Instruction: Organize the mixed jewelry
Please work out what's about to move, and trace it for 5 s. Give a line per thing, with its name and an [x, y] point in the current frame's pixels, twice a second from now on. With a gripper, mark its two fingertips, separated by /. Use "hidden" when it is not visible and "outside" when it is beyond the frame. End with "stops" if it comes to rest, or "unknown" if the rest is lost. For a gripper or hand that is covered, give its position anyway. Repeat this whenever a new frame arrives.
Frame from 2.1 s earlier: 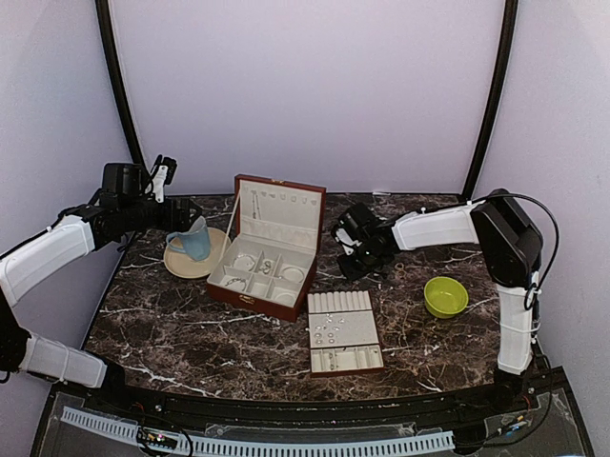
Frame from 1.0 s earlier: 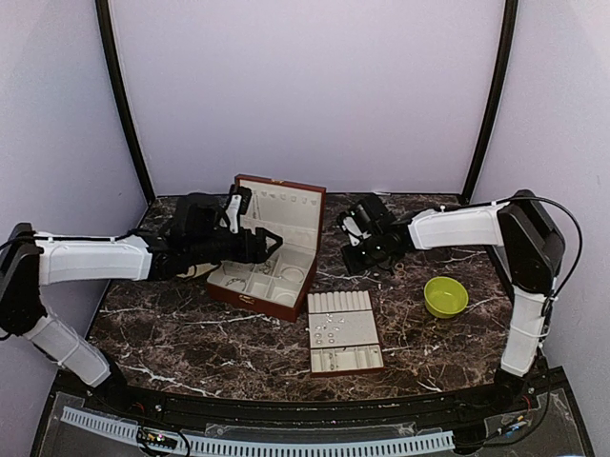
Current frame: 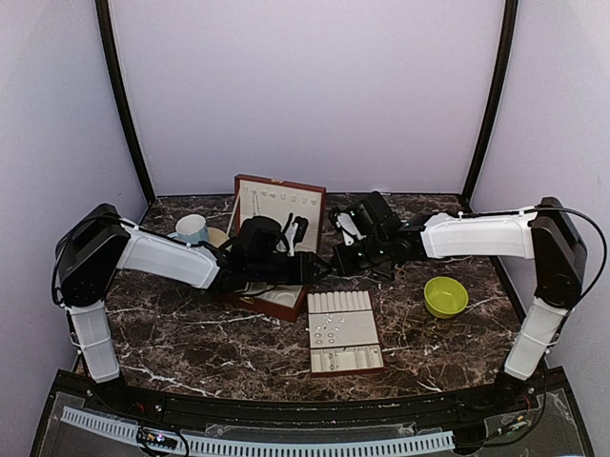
small silver earring: [334, 273] [333, 273] [333, 273] [333, 272] [330, 268] [329, 253] [327, 246] stops
robot's left gripper: [319, 271]/[331, 270] [327, 271]/[335, 270] [329, 272]/[336, 272] [333, 271]/[333, 271] [331, 274]/[331, 274] [328, 259]/[328, 259] [328, 249]/[328, 249] stops
robot's right gripper: [333, 263]/[333, 263] [332, 261]/[333, 261] [332, 261]/[332, 261] [331, 262]/[332, 261] [334, 249]/[350, 246] [340, 237]/[353, 237] [324, 242]/[327, 238] [323, 237]/[323, 235] stops

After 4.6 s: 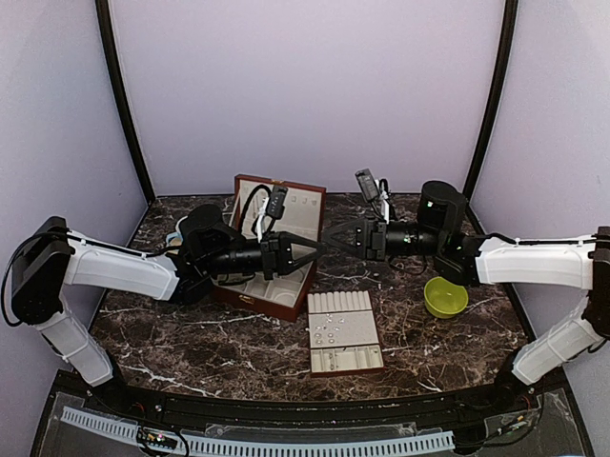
small silver earring: [324, 244] [323, 244] [322, 244] [326, 245] [339, 264] [346, 303] [339, 327] [334, 334] stops
robot's left gripper: [325, 248]/[325, 249] [325, 248]/[325, 249] [324, 249]/[324, 249] [321, 252]/[323, 255] [283, 247]/[289, 251] [227, 221]/[241, 222] [224, 217]/[238, 220] stops
robot's right gripper: [322, 238]/[322, 236] [322, 238]/[322, 237] [321, 240]/[322, 239] [324, 243]/[325, 242] [338, 259]/[340, 258] [347, 303]/[349, 302] [338, 326]/[341, 325] [336, 331]/[339, 329] stops

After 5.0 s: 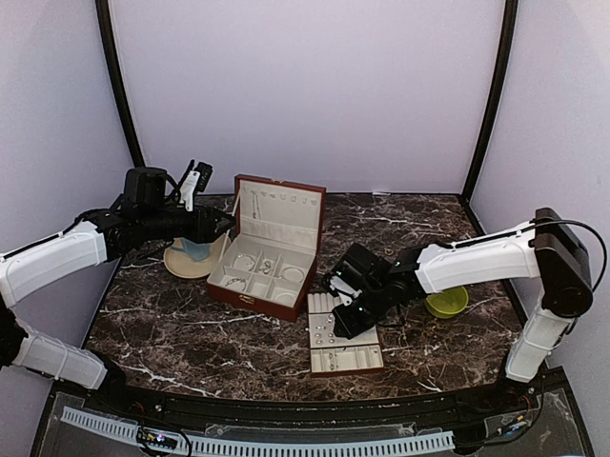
cream jewelry tray with brown rim: [344, 332] [344, 332] [343, 333] [341, 334] [339, 335] [336, 338] [335, 339] stops
robot's right gripper: [337, 333]/[340, 331] [336, 331]/[339, 330] [335, 332]/[338, 330] [333, 333]/[336, 331] [330, 335]/[334, 332] [327, 338]/[330, 336] [324, 342]/[329, 337] [322, 343]/[330, 336] [323, 339]/[333, 331] [326, 335]/[330, 333] [324, 339]/[325, 338]

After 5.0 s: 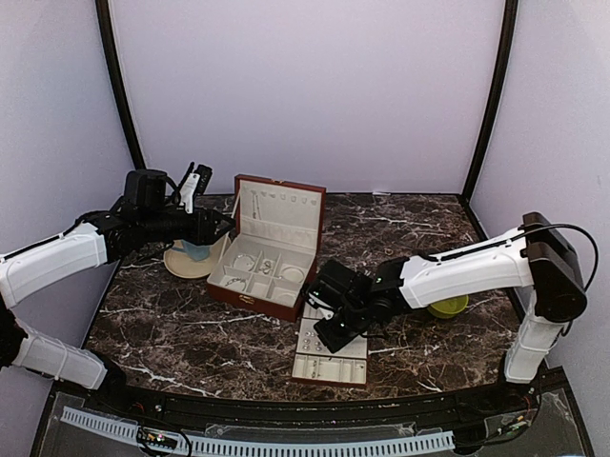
small silver earring: hidden hidden hidden hidden [376, 275] [376, 275] [375, 275] [371, 272] [363, 254] [332, 250] [325, 246]
robot's left gripper: [221, 219]/[234, 223] [219, 219]/[233, 223] [195, 209]/[215, 212] [177, 205]/[197, 204] [179, 205]/[197, 204] [179, 206]/[198, 204] [180, 206]/[198, 205] [180, 204]/[198, 204] [206, 212]/[224, 216] [274, 238]/[291, 251] [303, 252]/[318, 268]
robot's right gripper: [324, 339]/[325, 338] [323, 335]/[329, 332] [351, 275]/[367, 271] [372, 270]/[385, 267] [372, 263]/[380, 261] [376, 267]/[381, 266] [377, 268]/[378, 267] [375, 262]/[375, 262] [367, 239]/[368, 239] [328, 240]/[328, 240] [318, 230]/[318, 230]

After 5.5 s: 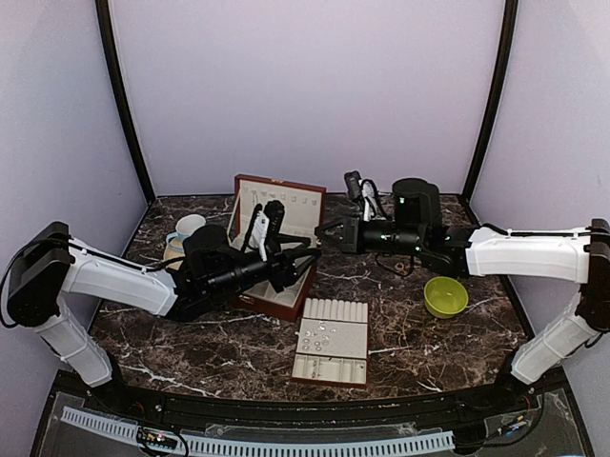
small silver earring: [319, 242] [318, 242] [317, 242] [317, 243] [314, 251] [307, 267] [302, 284] [304, 310] [307, 334] [316, 343] [321, 351]
robot's left gripper: [310, 241]/[320, 252] [313, 241]/[320, 248] [315, 242]/[321, 248] [316, 243]/[320, 246] [314, 252]/[317, 255] [302, 266]/[305, 269] [295, 284]/[298, 287] [306, 308]/[309, 311] [303, 330]/[307, 334] [312, 342]/[316, 344] [316, 351]/[321, 353]
robot's right gripper: [316, 232]/[316, 232] [314, 235]/[314, 235] [313, 235]/[313, 235] [313, 235]/[313, 235] [309, 236]/[320, 236] [327, 225]/[340, 226] [343, 231]/[358, 231] [349, 235]/[364, 235] [355, 242]/[370, 242] stops

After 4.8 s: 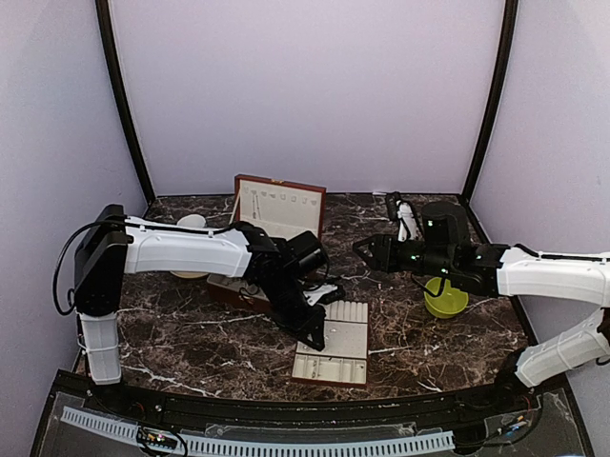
small silver earring: [321, 349] [322, 353] [322, 355] [323, 355] [324, 354] [325, 354] [326, 353] [331, 356] [332, 357] [332, 358] hidden
robot's left gripper: [317, 347]/[321, 349] [318, 352]/[323, 353] [319, 354]/[323, 355] [319, 350]/[324, 351] [320, 352]/[325, 353] [320, 352]/[325, 353] [321, 350]/[326, 351] [323, 347]/[331, 348] [325, 334]/[338, 336] [313, 296]/[328, 302] [238, 232]/[254, 234]
robot's right gripper: [355, 246]/[370, 246] [355, 247]/[370, 247] [355, 247]/[370, 247] [355, 248]/[371, 248] [356, 248]/[371, 248] [357, 248]/[373, 247] [359, 247]/[375, 247] [359, 247]/[375, 247] [361, 248]/[377, 247] [362, 265]/[375, 261] [329, 343]/[340, 338]

